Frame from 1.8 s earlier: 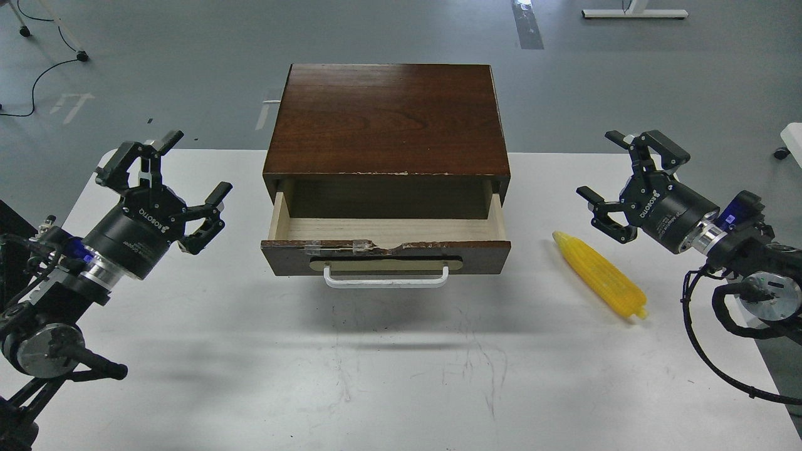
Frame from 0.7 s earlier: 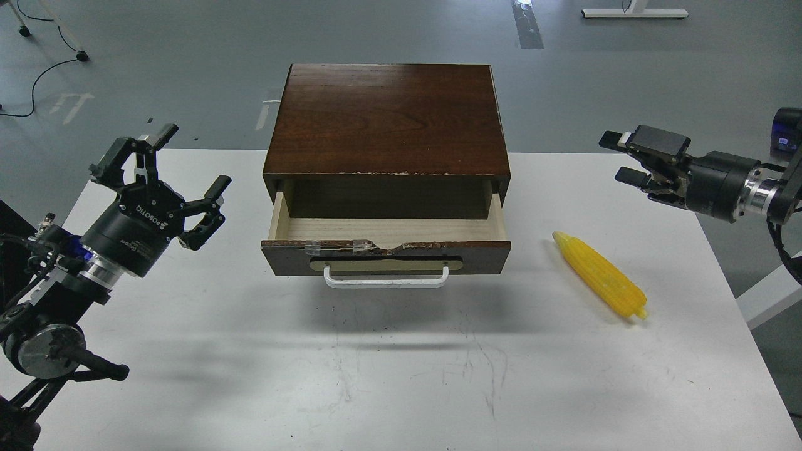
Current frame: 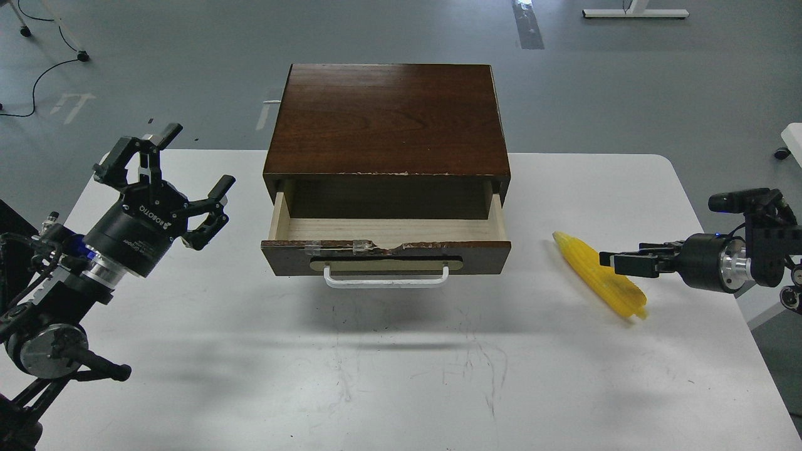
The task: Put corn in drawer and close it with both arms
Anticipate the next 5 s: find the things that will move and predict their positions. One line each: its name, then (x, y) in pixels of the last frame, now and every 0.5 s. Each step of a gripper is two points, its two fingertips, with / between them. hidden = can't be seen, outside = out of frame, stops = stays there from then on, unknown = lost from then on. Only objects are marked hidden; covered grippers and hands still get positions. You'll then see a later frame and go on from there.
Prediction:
yellow corn cob: (601, 276) (597, 220) (592, 164) (555, 117) (435, 151) (376, 182) (388, 207) (400, 220) stops
robot's left gripper: (173, 119)/(224, 166) (173, 119)/(225, 167) (174, 119)/(225, 167) (176, 117)/(228, 165) (176, 118)/(228, 166) (175, 118)/(227, 166) (175, 118)/(227, 166) (175, 118)/(227, 166) (182, 122)/(234, 170) (164, 111)/(224, 158) (238, 67)/(270, 112)
robot's right gripper: (599, 264)/(634, 256) (598, 279)/(604, 277) (601, 236)/(601, 236) (543, 86)/(544, 85) (411, 158)/(412, 157) (401, 200)/(403, 193) (403, 224)/(413, 182) (392, 154)/(422, 112) (541, 83)/(562, 110) (616, 114)/(595, 163) (617, 139)/(595, 186)

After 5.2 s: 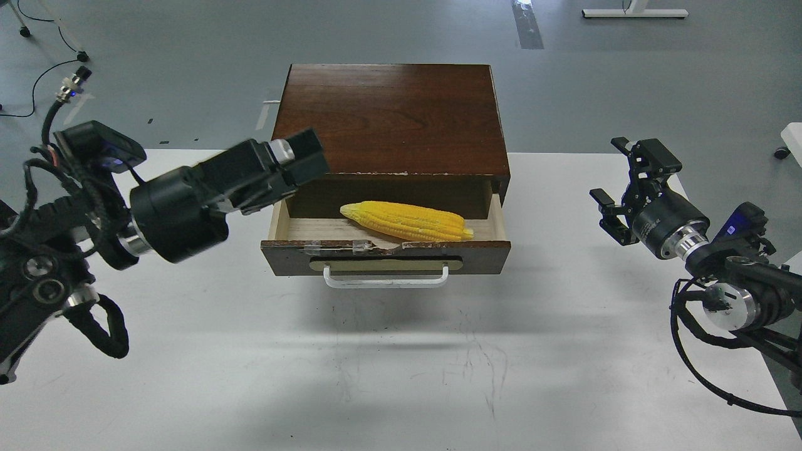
yellow corn cob: (406, 222) (406, 222) (406, 222) (406, 222) (406, 222) (406, 215) (405, 210) (403, 198) hidden hidden hidden
wooden drawer with white handle: (386, 229) (386, 229) (386, 229) (386, 229) (386, 229) (384, 222) (383, 215) (383, 202) (385, 184) (387, 178) (387, 173)
robot's left gripper: (356, 176)/(354, 182) (437, 340)/(437, 340) (416, 317)/(416, 317) (394, 294)/(394, 294) (385, 284)/(385, 284) (379, 275)/(379, 275) (370, 263)/(370, 263) (364, 247)/(364, 247) (365, 232)/(365, 232) (364, 222)/(364, 222) (364, 213)/(364, 213)
robot's right gripper: (619, 145)/(597, 191) (619, 155)/(598, 201) (617, 164)/(596, 210) (613, 166)/(592, 212) (610, 168)/(590, 214) (607, 172)/(588, 217) (606, 178)/(586, 223) (605, 181)/(585, 226) (604, 186)/(585, 231) stops

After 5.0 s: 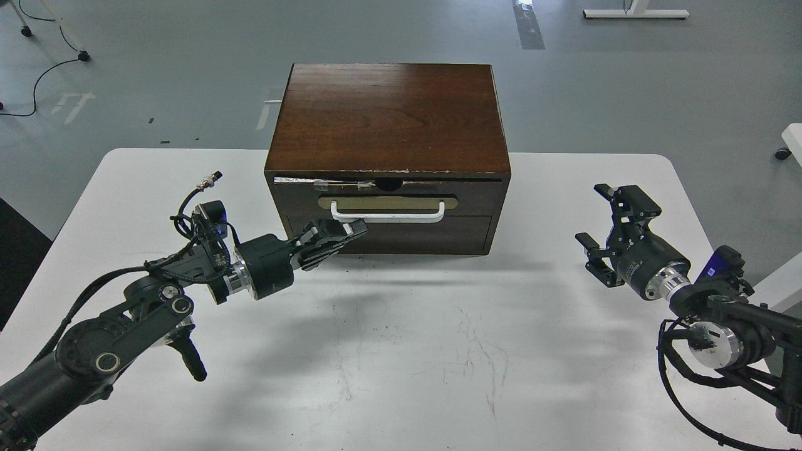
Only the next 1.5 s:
robot's left gripper: (364, 213)/(364, 213) (368, 227)/(368, 227) (342, 193)/(353, 230) (208, 128)/(251, 174)

